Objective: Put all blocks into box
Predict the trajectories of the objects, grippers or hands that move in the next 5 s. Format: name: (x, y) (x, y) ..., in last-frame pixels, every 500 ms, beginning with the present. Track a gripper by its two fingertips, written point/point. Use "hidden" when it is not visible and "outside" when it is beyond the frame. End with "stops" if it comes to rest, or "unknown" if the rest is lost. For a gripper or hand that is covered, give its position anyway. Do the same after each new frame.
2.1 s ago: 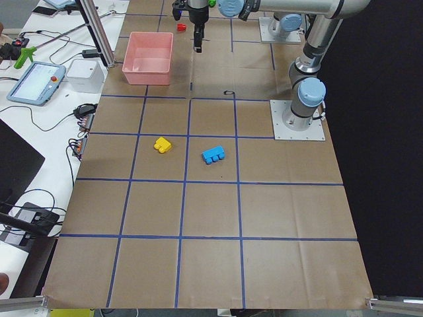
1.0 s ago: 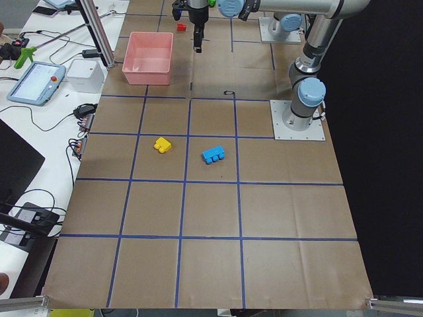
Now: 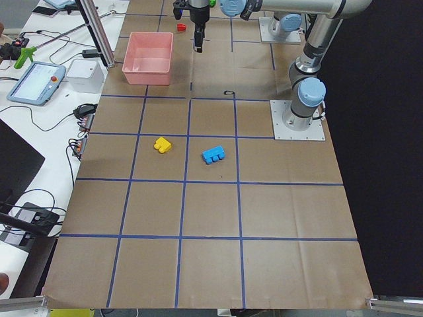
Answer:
robot's left gripper: (200, 53)/(202, 40) (199, 60)/(199, 46) (200, 90)/(197, 74) (213, 119)/(207, 102) (225, 132)/(216, 115) (227, 140)/(217, 124) (221, 156)/(212, 140) (218, 160)/(209, 145) (216, 164)/(208, 149) (218, 164)/(209, 150) (216, 163)/(211, 153)
robot's right gripper: outside outside outside outside outside outside outside outside outside (212, 0)/outside (211, 3)/outside

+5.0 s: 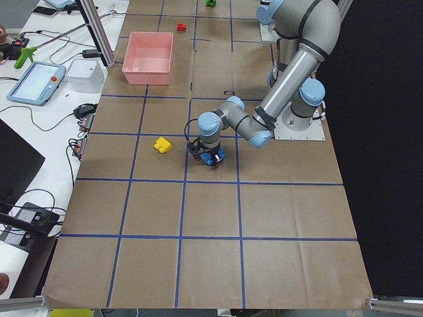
blue block: (213, 156) (207, 140) (198, 116) (183, 85) (166, 47) (159, 50) (154, 60) (150, 69) stops
robot's left gripper: (216, 163)/(211, 153) (213, 161)/(207, 151) (202, 134)/(198, 122) (182, 94)/(183, 84) (164, 54)/(166, 45) (155, 49)/(156, 41) (150, 60)/(151, 52) (148, 52)/(150, 41) (152, 47)/(155, 35) (155, 75)/(162, 60) (153, 109)/(167, 94)
robot's right gripper: (211, 3)/outside (211, 5)/outside (211, 5)/outside (210, 1)/outside outside outside (181, 0)/outside (178, 3)/outside (166, 13)/(160, 9) (156, 32)/(150, 28) (151, 35)/(144, 31)

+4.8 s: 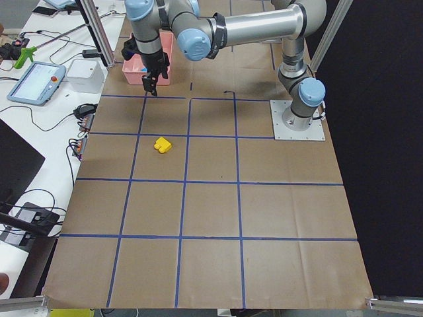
yellow block: (163, 145) (163, 145) (163, 145) (163, 145) (163, 145) (164, 145) (163, 145) (160, 143) (149, 120) (143, 94) (148, 64)
robot's left gripper: (155, 102)/(166, 87) (149, 118)/(164, 104) (149, 136)/(163, 122) (155, 146)/(167, 134) (156, 151)/(168, 138) (158, 150)/(169, 139) (158, 149)/(166, 141) (155, 148)/(163, 140) (140, 127)/(149, 118) (137, 87)/(142, 78) (145, 61)/(146, 52)
robot's right gripper: (152, 35)/(145, 31) (152, 34)/(143, 28) (154, 16)/(147, 10) (166, 8)/outside (176, 22)/(175, 13) (182, 27)/(181, 19) (183, 30)/(182, 22) (182, 31)/(182, 24) (181, 29)/(181, 26) (172, 12)/(171, 9) (160, 13)/(159, 10)

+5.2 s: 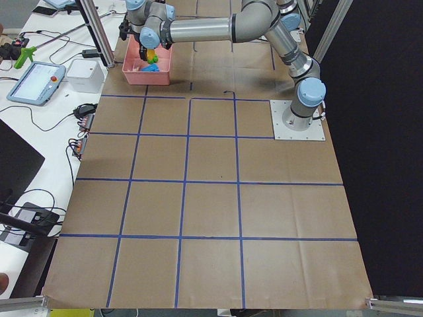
robot's left gripper: (147, 63)/(147, 54) (147, 66)/(147, 53) (147, 66)/(147, 52) (171, 67)/(169, 52) (188, 55)/(186, 41) (191, 50)/(189, 37) (193, 52)/(191, 39) stops
robot's right gripper: (156, 20)/(155, 18) (152, 34)/(151, 32) (152, 35)/(151, 31) (152, 34)/(151, 30) (152, 23)/(149, 18) (166, 7)/(163, 1) outside outside (224, 4)/outside stops

